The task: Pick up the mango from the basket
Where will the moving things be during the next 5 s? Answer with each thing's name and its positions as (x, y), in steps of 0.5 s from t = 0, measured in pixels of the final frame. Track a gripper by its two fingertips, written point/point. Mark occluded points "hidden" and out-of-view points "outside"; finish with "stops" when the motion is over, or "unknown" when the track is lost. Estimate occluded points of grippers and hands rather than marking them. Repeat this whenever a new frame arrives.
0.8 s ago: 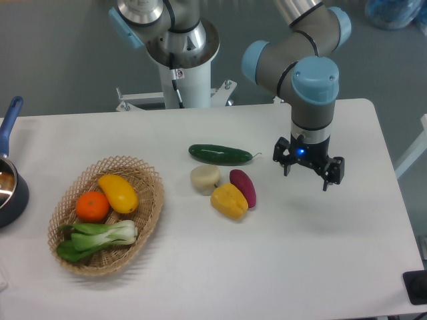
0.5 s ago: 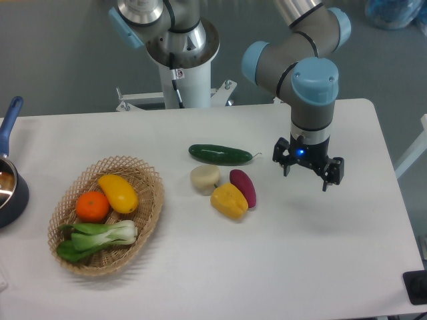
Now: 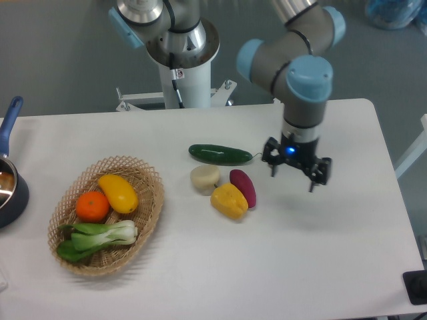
yellow mango: (118, 193) (118, 193) (118, 193) (118, 193) (119, 194) (121, 195) (124, 196) (127, 197) (124, 196) (133, 199) (174, 200)
gripper: (318, 190)/(283, 176) (223, 184)/(193, 164) (152, 172)/(122, 154) (131, 183)/(98, 168) (136, 195)/(100, 187) (144, 195)/(108, 192) (145, 199)/(110, 196) (147, 200)/(113, 197) (137, 201)/(121, 199) (135, 206)/(118, 205) (180, 205)/(162, 204)

